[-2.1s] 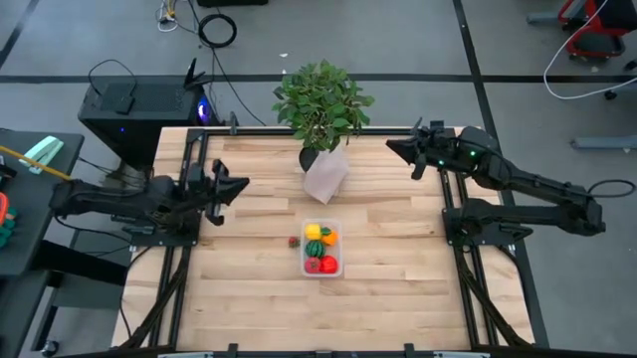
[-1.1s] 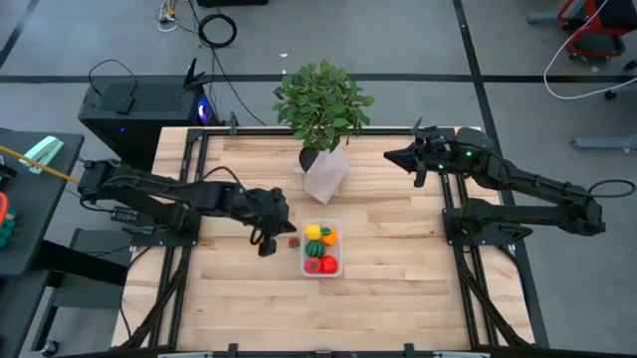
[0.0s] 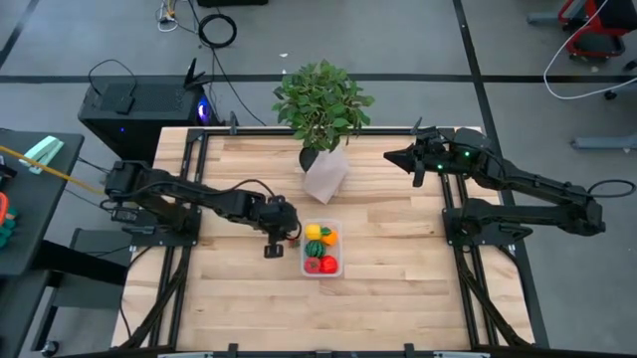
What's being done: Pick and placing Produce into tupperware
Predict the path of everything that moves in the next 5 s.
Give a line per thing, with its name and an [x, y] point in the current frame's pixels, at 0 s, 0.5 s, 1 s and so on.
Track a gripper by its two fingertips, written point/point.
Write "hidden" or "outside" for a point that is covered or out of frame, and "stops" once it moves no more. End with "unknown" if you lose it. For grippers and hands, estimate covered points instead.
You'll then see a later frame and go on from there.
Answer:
robot's left gripper: [290, 231]/[290, 235] [289, 223]/[291, 238] [290, 228]/[293, 244] [293, 233]/[295, 249] [294, 233]/[297, 252] [294, 235]/[297, 251] [294, 238]/[296, 248] stops

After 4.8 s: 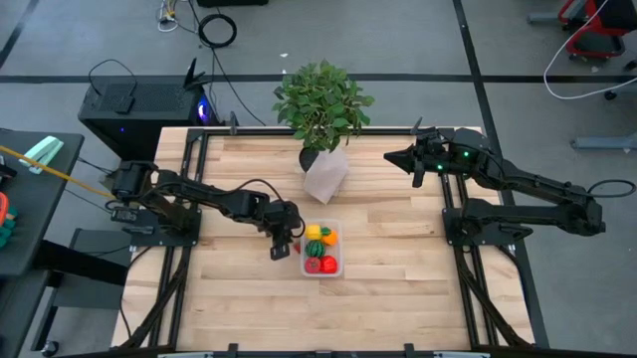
red toy strawberry: [296, 247] [296, 247] [296, 247] [296, 245] [296, 243] [295, 239] [294, 234] [305, 227] [320, 233] [324, 248] [331, 248]
robot's left gripper: [292, 235]/[293, 241] [291, 229]/[294, 245] [295, 232]/[298, 243] [297, 237]/[299, 246] [298, 240]/[298, 242] [298, 241]/[298, 241] [290, 236]/[290, 236] [293, 226]/[293, 226] [315, 226]/[315, 226] [320, 244]/[320, 244] [327, 243]/[327, 243]

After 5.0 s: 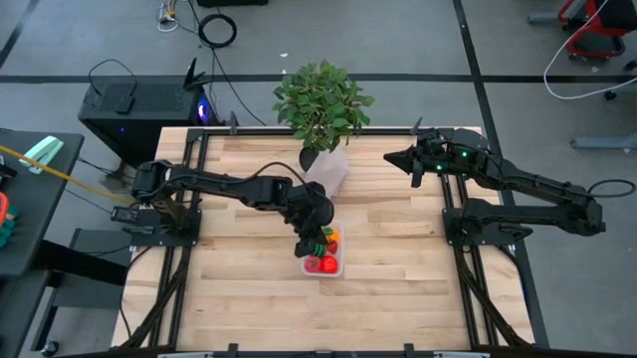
robot's left gripper: [327, 243]/[327, 243] [327, 241]/[327, 245] [327, 240]/[327, 245] [363, 220]/[363, 220] [363, 164]/[363, 164] [309, 136]/[309, 136] [261, 159]/[261, 159] [219, 171]/[219, 171] [239, 182]/[239, 183] [256, 200]/[256, 200] [255, 203]/[255, 203]

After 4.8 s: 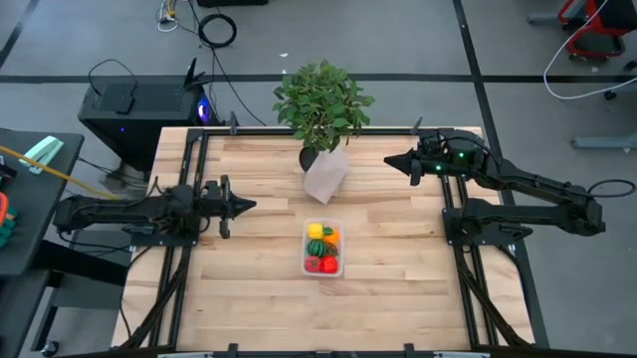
robot's right gripper: [384, 159]/[384, 159] [385, 159]/[385, 158] [389, 156]/[389, 156] [434, 137]/[434, 137] [449, 135]/[449, 135] [423, 147]/[423, 147] [407, 161]/[407, 161] [398, 175]/[398, 175] [395, 192]/[395, 192] [396, 202]/[396, 202] [394, 205]/[394, 205]

